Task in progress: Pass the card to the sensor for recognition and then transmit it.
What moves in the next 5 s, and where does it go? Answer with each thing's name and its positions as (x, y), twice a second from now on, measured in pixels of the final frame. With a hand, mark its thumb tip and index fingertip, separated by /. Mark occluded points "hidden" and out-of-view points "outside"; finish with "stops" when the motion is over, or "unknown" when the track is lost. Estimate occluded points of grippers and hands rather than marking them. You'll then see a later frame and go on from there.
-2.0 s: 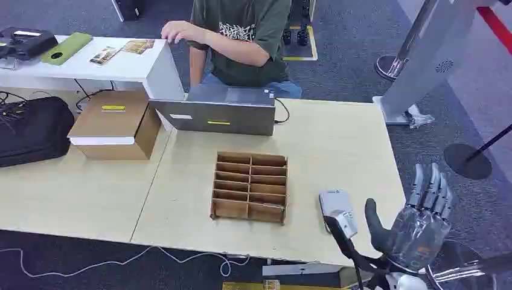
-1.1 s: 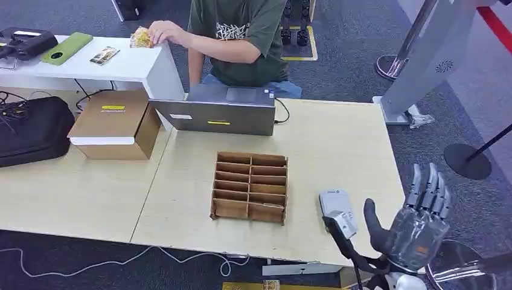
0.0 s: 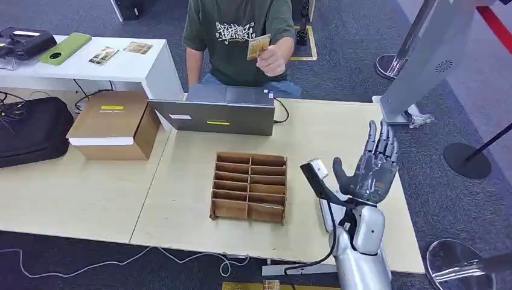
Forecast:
yellow picture card: (258, 46) (284, 79) (310, 111) (316, 117) (320, 112) (328, 109) (338, 114) (345, 125) (353, 145) (365, 178) (378, 211)
robot hand: (337, 159)/(372, 122) (327, 144)/(352, 102) (318, 129)/(332, 83) (315, 126)/(326, 80) (320, 118)/(325, 93) (327, 112)/(329, 104) (335, 117)/(340, 109) (348, 128)/(354, 119) (362, 147)/(368, 138) (373, 179)/(380, 171) (385, 211)/(392, 204)
human hand: (261, 53)/(258, 57) (286, 79)/(287, 82) (312, 105)/(317, 106) (317, 111)/(323, 111) (317, 109)/(323, 110) (313, 106)/(318, 110) (296, 106)/(300, 113) (283, 109)/(287, 115) stops

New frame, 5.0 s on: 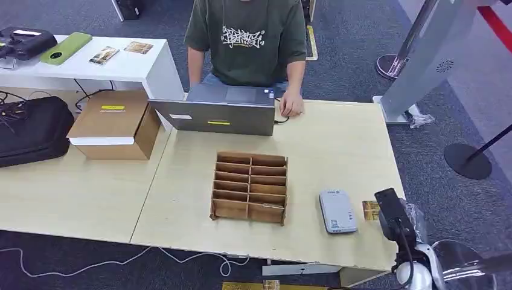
yellow picture card: (378, 211) (378, 216) (381, 200) (366, 207) (348, 207) (340, 209) (336, 210) (331, 211) (326, 207) (325, 207) (330, 208)
robot hand: (385, 211)/(392, 204) (386, 217)/(393, 209) (386, 202)/(394, 195) (373, 209)/(381, 201) (356, 209)/(362, 200) (348, 210)/(354, 201) (343, 211)/(348, 202) (338, 211)/(344, 201) (334, 207)/(338, 197) (332, 207)/(337, 197) (338, 208)/(343, 199)

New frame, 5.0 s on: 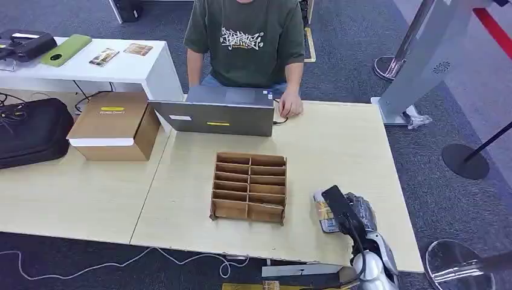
yellow picture card: (330, 208) (334, 207) (338, 205) (368, 168) (362, 143) (328, 93) (318, 80) (299, 72) (208, 47) (145, 49) (145, 49)
robot hand: (338, 208)/(343, 199) (342, 207)/(348, 197) (346, 206)/(352, 196) (373, 170)/(382, 163) (361, 143)/(369, 137) (324, 98)/(332, 88) (318, 84)/(321, 74) (308, 92)/(314, 66) (305, 111)/(315, 66) (305, 123)/(316, 79) (343, 170)/(366, 130)
human hand: (281, 111)/(285, 117) (281, 111)/(285, 117) (281, 111)/(285, 117) (280, 110)/(285, 116) (293, 95)/(294, 102) (322, 89)/(330, 89) (311, 76)/(318, 79) (295, 68)/(303, 74) (218, 44)/(212, 49) (168, 34)/(163, 41) (269, 91)/(268, 97)

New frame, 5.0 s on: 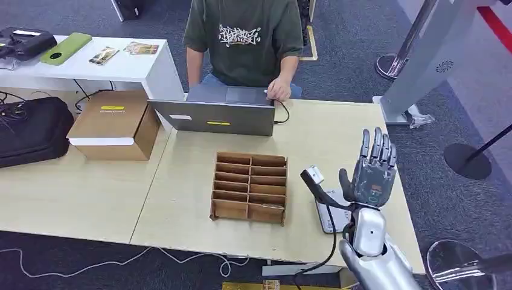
robot hand: (343, 170)/(366, 130) (345, 203)/(370, 160) (318, 233)/(336, 187) (304, 244)/(319, 196) (292, 236)/(305, 190) (279, 228)/(290, 183) (277, 227)/(285, 182) (280, 230)/(286, 185) (284, 233)/(288, 188) (282, 218)/(284, 174) (278, 212)/(279, 167)
human hand: (269, 91)/(268, 97) (278, 95)/(277, 102) (278, 96)/(276, 103) (277, 95)/(275, 102) (275, 96)/(274, 102) stops

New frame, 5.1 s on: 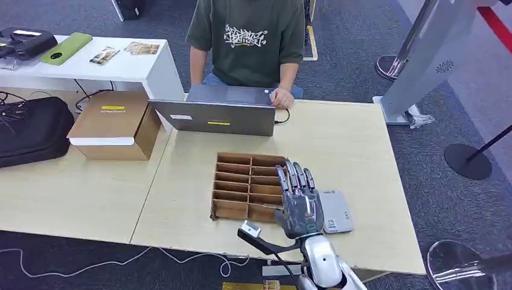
robot hand: (277, 211)/(278, 166) (278, 214)/(278, 169) (278, 217)/(278, 172) (280, 220)/(280, 176) (282, 223)/(283, 179) (282, 225)/(283, 181) (271, 225)/(272, 181) (261, 225)/(262, 181) (266, 224)/(267, 180) (271, 225)/(271, 182) (272, 224)/(271, 182)

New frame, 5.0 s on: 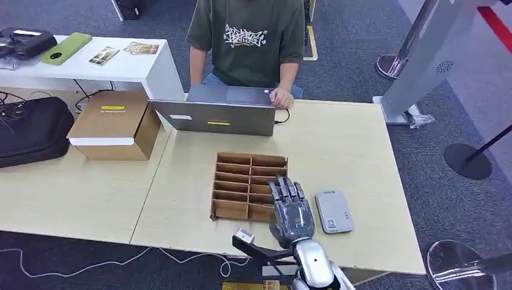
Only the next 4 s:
yellow picture card: (271, 207) (274, 208) (280, 198) (285, 188) (312, 170) (378, 179) (388, 151) (363, 95) (324, 58)
robot hand: (272, 224)/(271, 182) (275, 212)/(275, 202) (280, 201)/(281, 191) (285, 189)/(287, 180) (315, 170)/(321, 163) (381, 182)/(390, 176) (393, 156)/(403, 150) (369, 101)/(379, 92) (327, 62)/(335, 53)
human hand: (271, 97)/(273, 103) (271, 97)/(273, 103) (271, 97)/(273, 103) (271, 97)/(273, 103) (273, 96)/(274, 101) (279, 82)/(279, 89) (285, 69)/(284, 75) (292, 59)/(293, 65) (305, 53)/(311, 57)

